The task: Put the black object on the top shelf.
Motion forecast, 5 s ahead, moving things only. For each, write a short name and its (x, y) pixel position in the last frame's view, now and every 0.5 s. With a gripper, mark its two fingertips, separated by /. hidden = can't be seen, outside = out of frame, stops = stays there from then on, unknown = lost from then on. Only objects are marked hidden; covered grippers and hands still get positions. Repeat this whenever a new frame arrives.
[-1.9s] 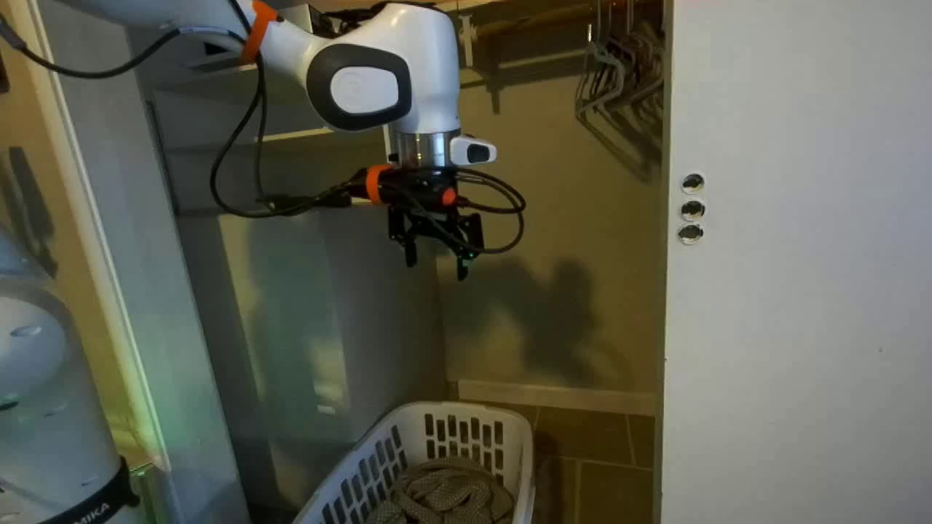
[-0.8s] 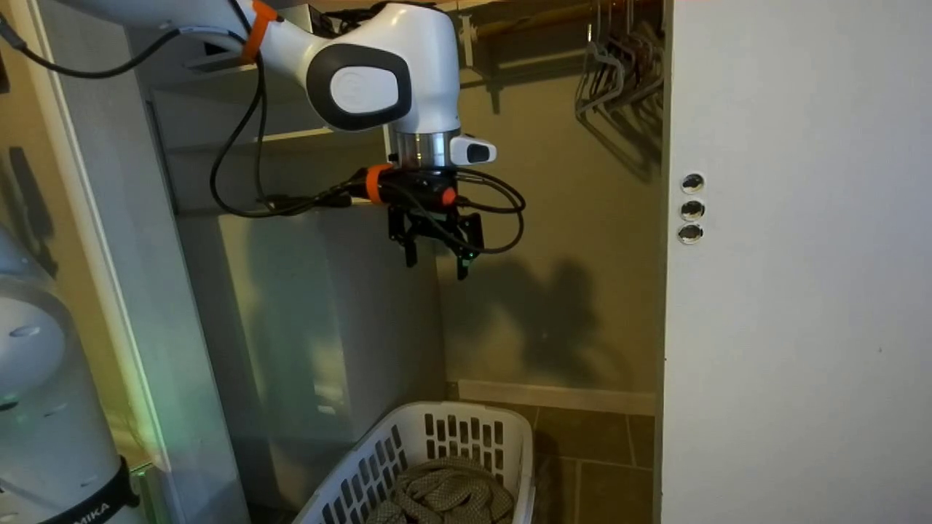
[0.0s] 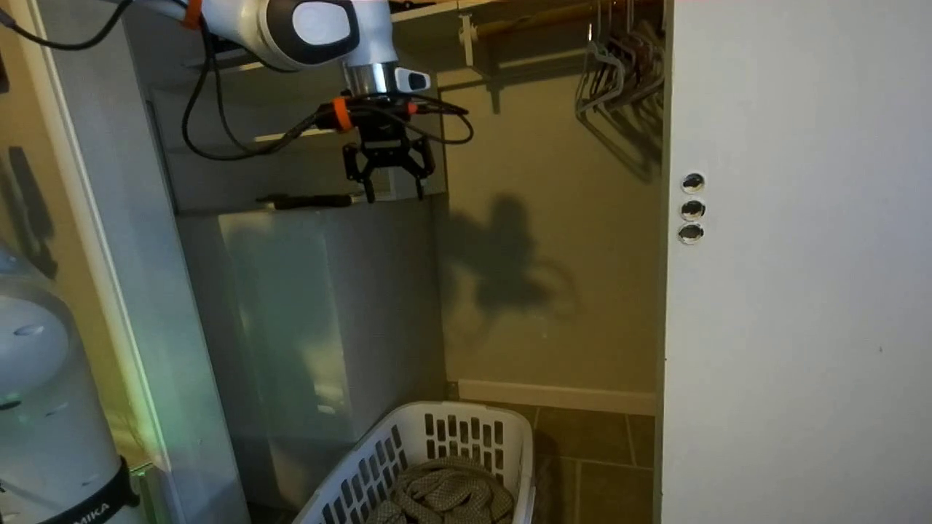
gripper: (421, 199)/(376, 202) (382, 178)/(338, 179) (384, 179)/(339, 181) (360, 160)/(319, 162) (330, 171)/(291, 171) (331, 174)/(292, 173) (329, 178)/(291, 177) (341, 182)/(306, 183) (344, 184)/(309, 185) (351, 190)/(318, 191) (349, 192)/(324, 194)

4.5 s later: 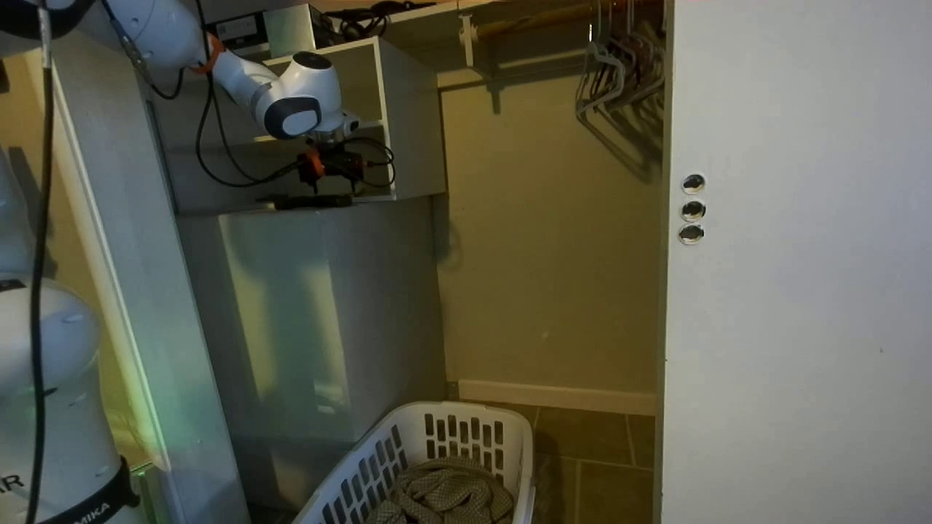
gripper: (352, 190)/(318, 192) (349, 193)/(325, 194) (345, 195)/(331, 196) (342, 194)/(341, 194) (351, 193)/(341, 194) (354, 191)/(326, 194) (347, 186)/(311, 190) (338, 187)/(304, 192) (339, 193)/(309, 199) (335, 200)/(309, 206) (327, 203)/(311, 206)

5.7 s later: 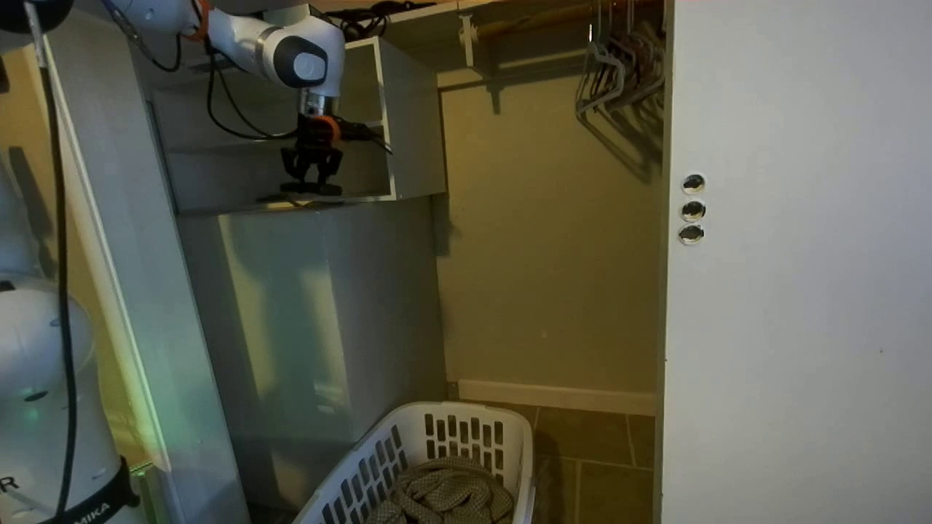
black remote-like object: (310, 188) (295, 171) (286, 155) (290, 139) (295, 128) (302, 111) (309, 86) (326, 92) (344, 98) (350, 100) (355, 105)
gripper: (320, 191)/(302, 193) (307, 175)/(285, 173) (301, 163)/(279, 160) (307, 138)/(286, 138) (308, 137)/(288, 137) (316, 111)/(296, 112) (323, 87)/(303, 91) (345, 90)/(326, 94) (356, 98)/(338, 102) (363, 99)/(345, 104) (366, 103)/(349, 108)

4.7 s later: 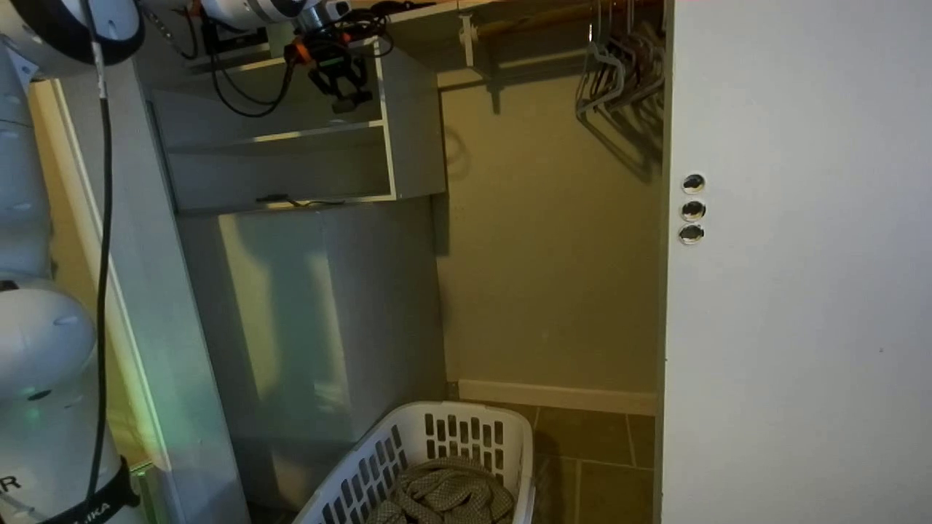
black remote-like object: (352, 102) (358, 107) (361, 109) (364, 111) stops
gripper: (364, 100)/(347, 105) (369, 105)/(352, 110) (376, 107)/(360, 112) (378, 108)/(362, 113) (378, 108)/(362, 113) (379, 108)/(362, 114) (384, 109)/(359, 117) (382, 105)/(353, 114) (371, 93)/(339, 99) (367, 98)/(335, 102) (361, 94)/(328, 101)

